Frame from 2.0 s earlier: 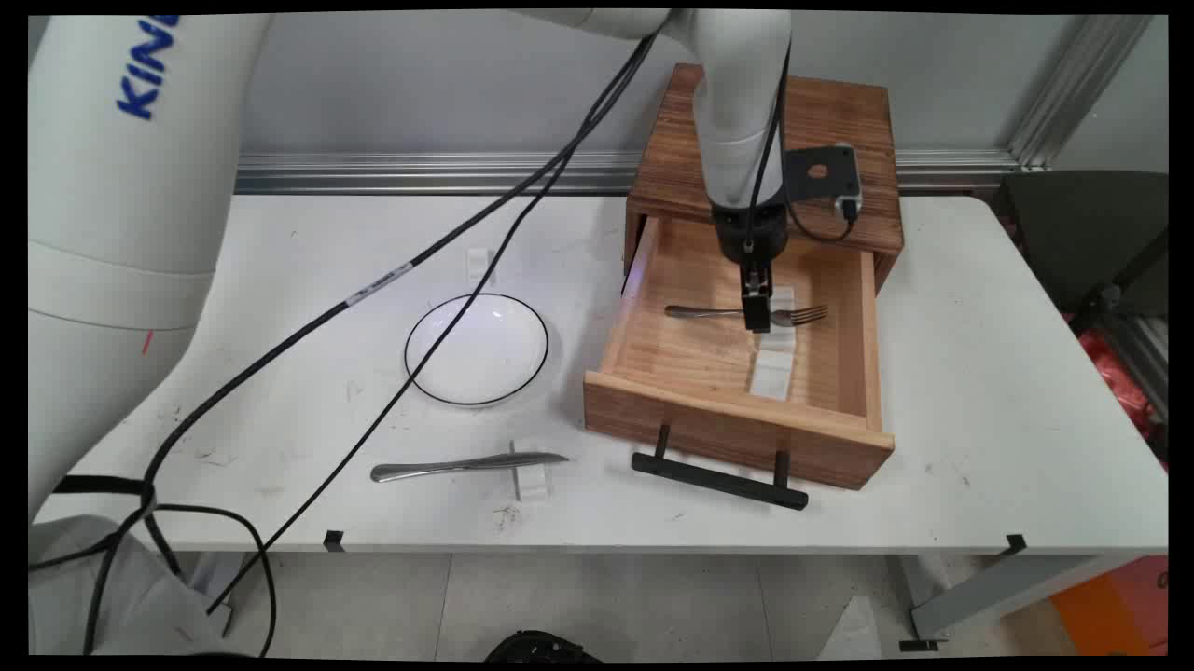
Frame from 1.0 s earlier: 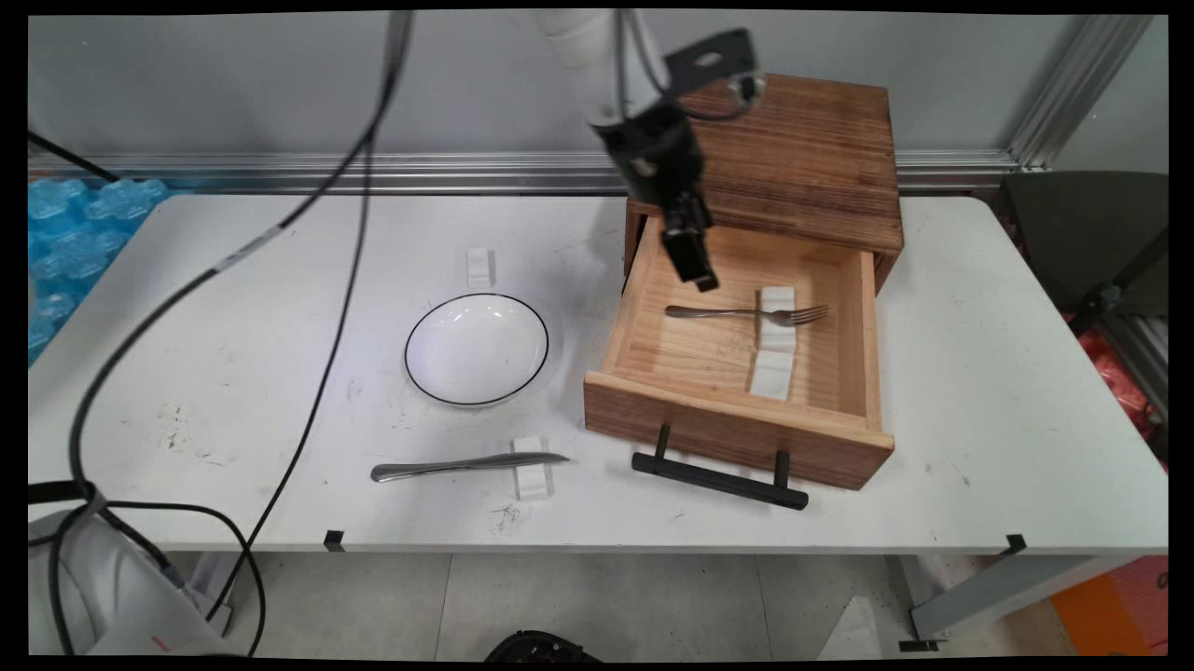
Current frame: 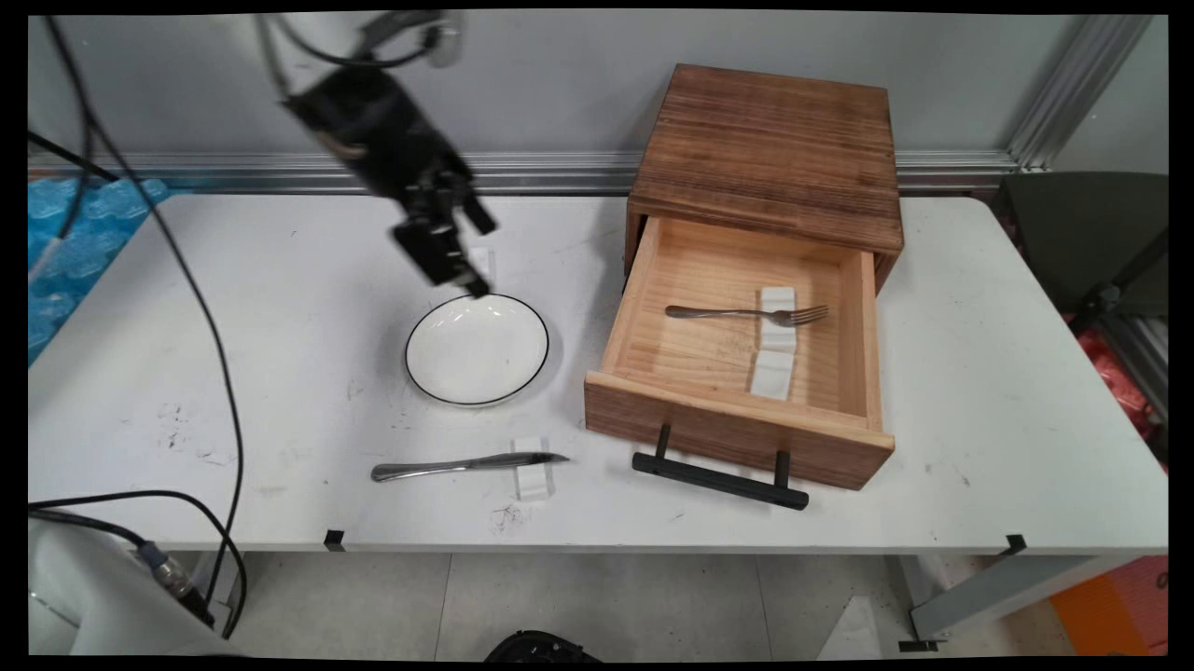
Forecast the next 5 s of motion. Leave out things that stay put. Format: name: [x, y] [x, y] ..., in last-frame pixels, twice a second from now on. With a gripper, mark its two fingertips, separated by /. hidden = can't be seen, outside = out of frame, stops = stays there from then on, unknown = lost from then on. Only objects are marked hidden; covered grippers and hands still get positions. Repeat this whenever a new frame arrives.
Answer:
silver table knife: [468, 464] [468, 464] [468, 464] [468, 464] [468, 464] [468, 464] [468, 464] [468, 464] [470, 470] [448, 457] [418, 430]
black robot gripper: [480, 291]/[487, 227] [361, 326]/[378, 257] [339, 399]/[356, 323] [376, 468]/[387, 386] [421, 496]/[424, 417] [445, 507]/[447, 433] [455, 509]/[457, 434] [454, 500]/[457, 442] [459, 479]/[459, 466] [438, 465]/[438, 452] [408, 438]/[410, 425]

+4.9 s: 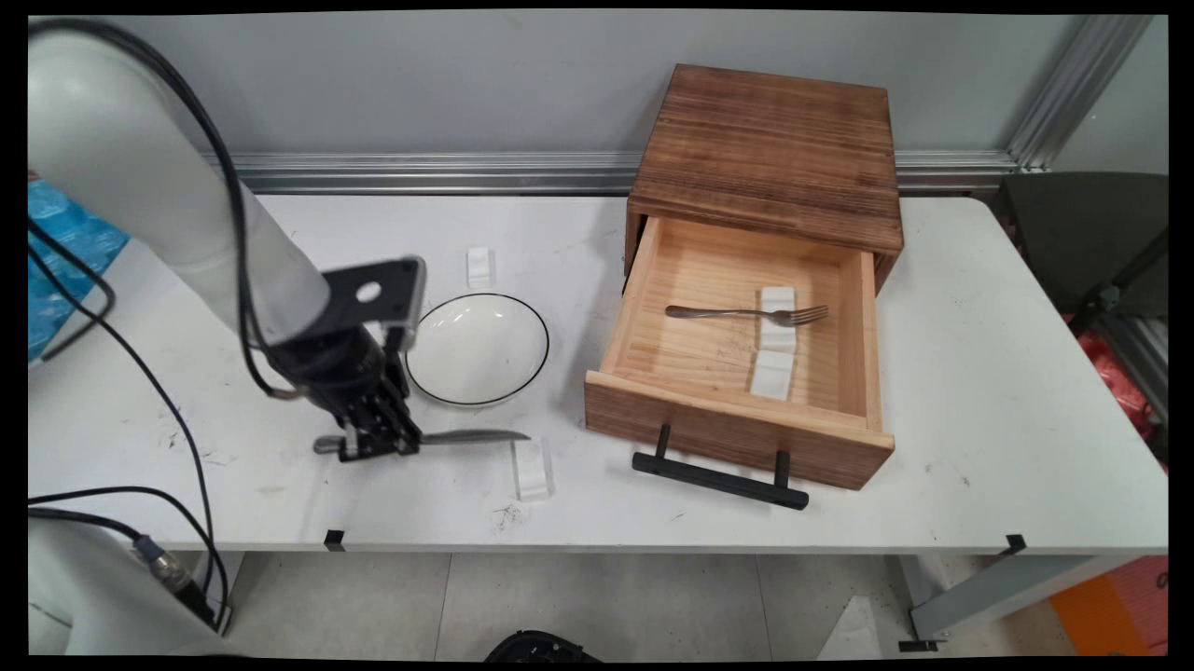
silver table knife: [420, 440] [409, 369] [483, 300] [611, 293] [680, 311] [717, 337] [754, 362] [762, 374] [762, 376] [762, 370] [758, 363]
black robot gripper: [410, 447]/[412, 434] [395, 379]/[398, 364] [465, 313]/[468, 298] [593, 306]/[595, 292] [661, 323]/[663, 309] [699, 346]/[701, 333] [737, 370]/[739, 357] [743, 381]/[744, 368] [743, 383]/[745, 370] [744, 377]/[746, 364] [740, 370]/[742, 357]

